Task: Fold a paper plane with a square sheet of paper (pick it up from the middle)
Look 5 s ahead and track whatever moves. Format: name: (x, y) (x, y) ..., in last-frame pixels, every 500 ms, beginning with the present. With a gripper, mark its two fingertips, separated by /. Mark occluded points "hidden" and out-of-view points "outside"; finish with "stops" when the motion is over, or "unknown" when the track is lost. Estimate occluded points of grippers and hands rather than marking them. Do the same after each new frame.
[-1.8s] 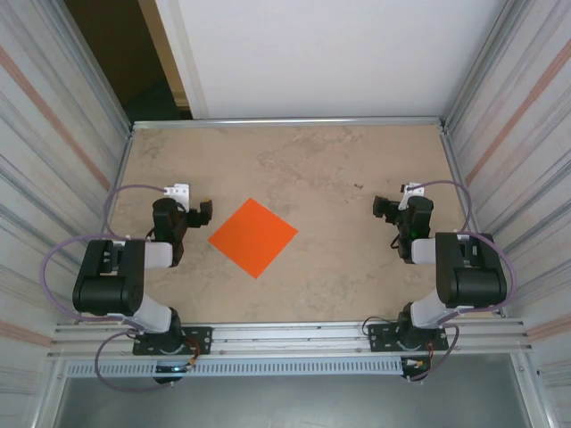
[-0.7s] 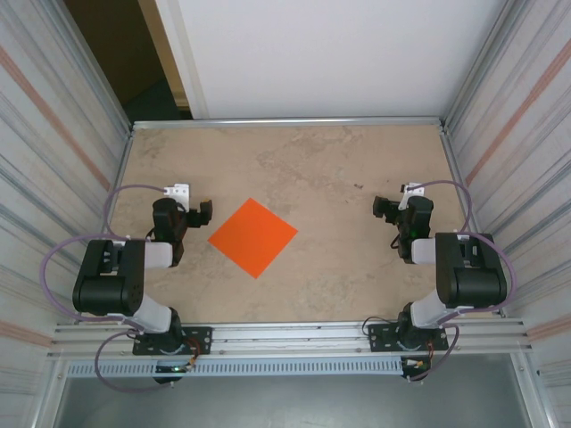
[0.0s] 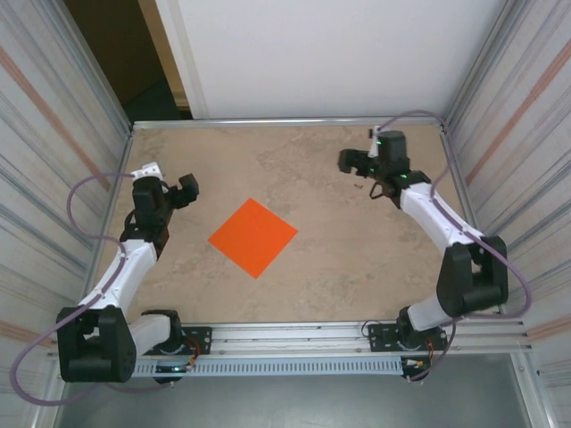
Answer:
orange square paper sheet: (252, 237) (268, 235) (283, 233) (299, 231) (302, 237) (304, 243) (304, 241) (304, 239) (299, 236) (299, 234) (300, 229)
robot's left gripper: (159, 189)/(188, 178) (167, 201)/(194, 189) (170, 202)/(197, 190) (182, 197)/(208, 186) (253, 227)/(276, 219) (274, 239)/(293, 231) (273, 241)/(290, 234) (274, 242)/(291, 234) (275, 241)/(286, 236) stops
robot's right gripper: (345, 157)/(374, 159) (249, 206)/(272, 206) (236, 218)/(258, 218) (288, 208)/(311, 218) (300, 212)/(320, 230) (320, 225)/(334, 230) (324, 237)/(333, 240) (319, 235)/(331, 239) (300, 229)/(317, 235) (293, 227)/(313, 234) (295, 232)/(306, 235)

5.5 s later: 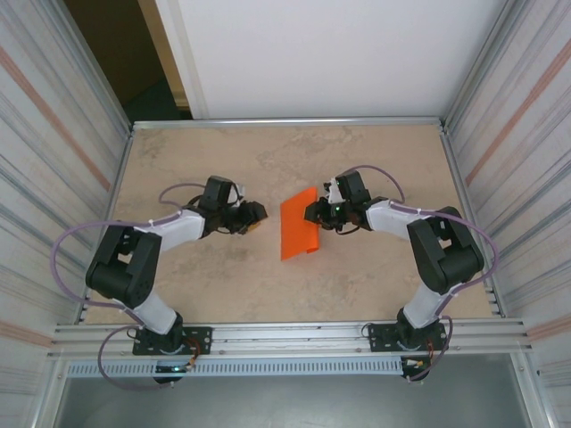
orange square paper sheet: (301, 223) (295, 195) (292, 180) (292, 184) (285, 201) (273, 224) (272, 229) (274, 229) (277, 228) stops
robot's left gripper: (260, 223)/(268, 217) (264, 207)/(275, 191) (280, 189)/(285, 177) (278, 183)/(278, 181) (272, 196)/(272, 196) (253, 216)/(253, 216) (252, 218)/(252, 218) (259, 218)/(262, 218) (270, 225)/(284, 221) (277, 223)/(282, 221) (278, 223)/(281, 222)
robot's right gripper: (303, 217)/(308, 219) (298, 181)/(300, 185) (296, 171)/(297, 175) (301, 177)/(303, 182) (331, 185)/(349, 200) (297, 211)/(308, 215) (287, 224)/(292, 227) (285, 223)/(291, 226) (287, 221)/(293, 224) (289, 210)/(298, 216) (284, 211)/(287, 214)

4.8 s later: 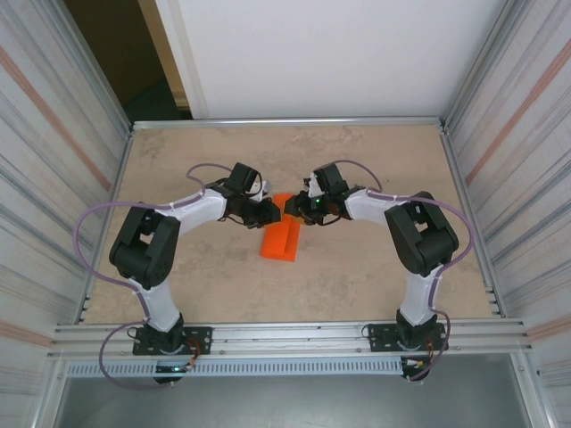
robot's left gripper: (278, 222)/(281, 221) (277, 222)/(281, 220) (266, 222)/(278, 216) (272, 228)/(283, 224) (271, 231)/(280, 228) stops
robot's right gripper: (284, 212)/(291, 216) (288, 213)/(288, 213) (299, 218)/(299, 218) (298, 217)/(298, 217) (298, 217)/(299, 217) (313, 204)/(321, 208) (313, 212)/(321, 216) (311, 212)/(318, 216) (304, 216)/(311, 220) (289, 222)/(289, 222) (291, 229)/(291, 229)

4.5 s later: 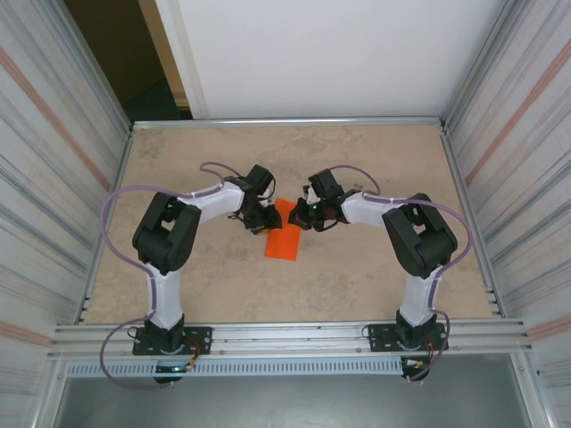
robot's left gripper: (269, 234)/(278, 232) (269, 234)/(278, 232) (269, 234)/(278, 232) (261, 223)/(274, 219) (286, 212)/(288, 211) (290, 228)/(291, 228) (286, 232)/(286, 232) (258, 228)/(258, 228) (285, 222)/(285, 222) (268, 220)/(269, 219) (281, 211)/(281, 211)

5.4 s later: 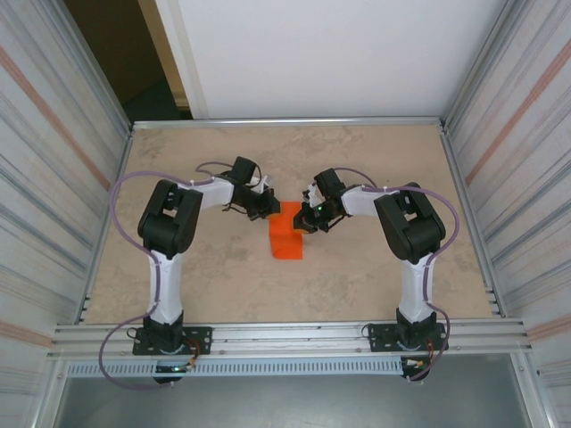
robot's left gripper: (281, 213)/(281, 213) (263, 197)/(263, 197) (283, 210)/(283, 210) (267, 194)/(267, 194) (284, 214)/(284, 214) (279, 243)/(279, 243) (265, 238)/(265, 238) (281, 235)/(281, 234) (269, 238)/(269, 238) (282, 251)/(282, 251) (260, 250)/(260, 250)

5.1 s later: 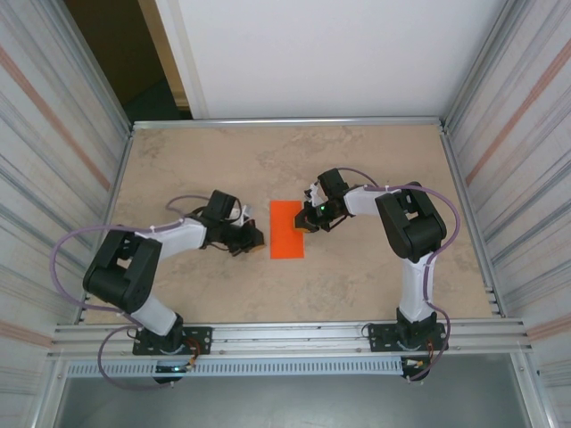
robot's left gripper: (266, 245)/(266, 245) (280, 250)/(280, 250) (261, 254)/(262, 254) (279, 237)/(279, 236) (267, 258)/(267, 258) (270, 239)/(270, 239) (288, 220)/(291, 218) (287, 223)/(290, 221) stops
robot's right gripper: (296, 231)/(296, 231) (296, 231)/(296, 231) (296, 231)/(296, 231) (296, 231)/(296, 231) (296, 231)/(296, 231) (301, 227)/(302, 227) (314, 207)/(326, 212) (317, 213)/(329, 220) (307, 227)/(318, 234) (303, 240)/(314, 246) (303, 245)/(311, 248)

